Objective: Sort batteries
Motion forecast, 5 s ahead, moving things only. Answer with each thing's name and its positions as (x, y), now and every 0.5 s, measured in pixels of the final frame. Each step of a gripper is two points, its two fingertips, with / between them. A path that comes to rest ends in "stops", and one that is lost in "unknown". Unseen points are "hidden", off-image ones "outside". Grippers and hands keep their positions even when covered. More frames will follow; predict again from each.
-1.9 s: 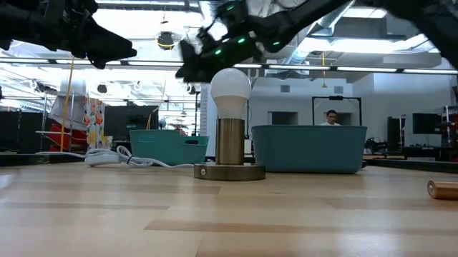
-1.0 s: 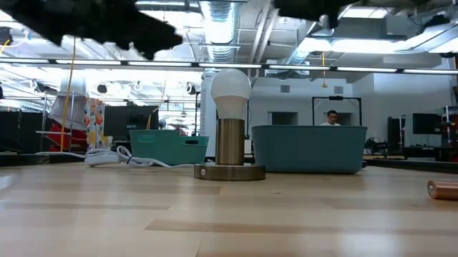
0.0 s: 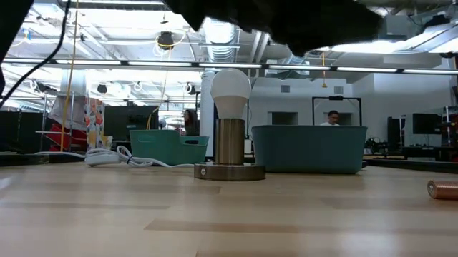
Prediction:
large copper battery: (447, 190) (447, 190) hidden hidden (447, 190) (447, 190) (437, 169) (421, 121) (380, 74) (338, 93) (318, 104)
robot's left gripper: (371, 27)/(374, 13) outside outside (438, 188)/outside (441, 202)/(455, 209) (445, 208)/(451, 211) (435, 162)/(440, 163) (413, 106)/(416, 106) (372, 75)/(374, 73) (322, 92)/(323, 91) (307, 103)/(308, 103)

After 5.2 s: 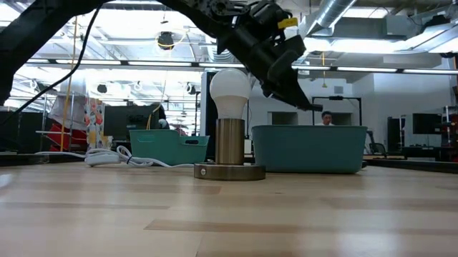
robot's left gripper: (305, 105)/(307, 104) (295, 101)/(297, 98) (231, 78)/(233, 74) (172, 60)/(172, 56) (155, 67)/(156, 63) (155, 66)/(155, 61) (155, 65)/(155, 61) (155, 64)/(155, 60) (154, 68)/(154, 64) (154, 73)/(155, 69) (157, 77)/(157, 73)
robot's right gripper: outside outside outside (242, 36)/(249, 39) (216, 91)/(223, 94) (214, 135)/(226, 137) (219, 144)/(231, 146) (204, 137)/(217, 141) (221, 128)/(229, 130) (241, 142)/(241, 142) (235, 142)/(235, 142)

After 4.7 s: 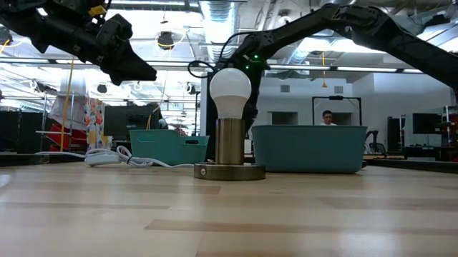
robot's left gripper: (156, 78)/(156, 73) (158, 84)/(158, 80) (162, 95)/(162, 92) (160, 98)/(161, 95) (180, 107)/(181, 105) (218, 118)/(218, 119) (222, 131)/(218, 135) (220, 145)/(216, 148) (221, 151)/(217, 152) (221, 159)/(216, 160) (222, 160)/(218, 162)
robot's right gripper: (239, 143)/(239, 143) (241, 142)/(240, 141) (220, 138)/(226, 137) (212, 119)/(222, 120) (225, 97)/(225, 97) (253, 34)/(253, 34) outside outside stops

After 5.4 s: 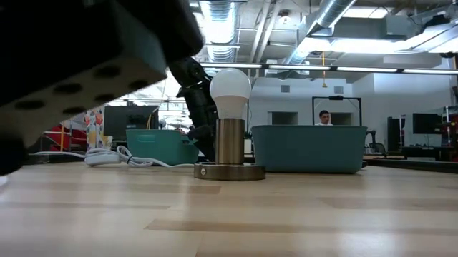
small battery: hidden hidden hidden hidden hidden hidden hidden (193, 119) (183, 128) hidden hidden
robot's left gripper: (218, 161)/(213, 163) (220, 161)/(215, 163) (221, 161)/(215, 163) (221, 161)/(216, 163) (221, 162)/(216, 163) (223, 153)/(218, 154) (219, 127)/(215, 127) (192, 117)/(189, 115) (182, 128)/(179, 129) (194, 125)/(191, 126) (215, 127)/(214, 129)

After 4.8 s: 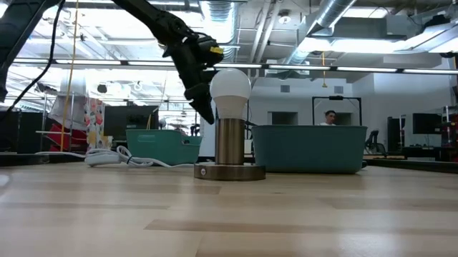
robot's left gripper: (212, 120)/(210, 122) (218, 141)/(217, 145) (213, 151)/(213, 156) (212, 153)/(212, 156) (209, 157)/(209, 159) (210, 164)/(209, 166) (211, 164)/(212, 165) (212, 164)/(214, 165) stops

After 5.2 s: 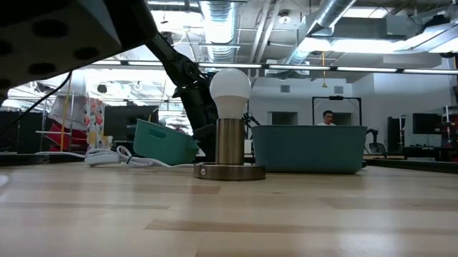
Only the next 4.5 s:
small dark battery: hidden hidden hidden (279, 85) (289, 94) hidden hidden hidden hidden hidden
robot's left gripper: (217, 163)/(217, 164) (225, 153)/(225, 154) (240, 134)/(240, 134) (270, 91)/(267, 86) (296, 84)/(293, 78) (289, 85)/(289, 78) (231, 22)/(230, 17) (173, 22)/(172, 20) (157, 39)/(157, 39) (146, 49)/(146, 49)
robot's right gripper: outside outside/(279, 0) outside/(279, 0) outside outside outside outside outside (267, 14)/(267, 14) (318, 40)/(318, 40)

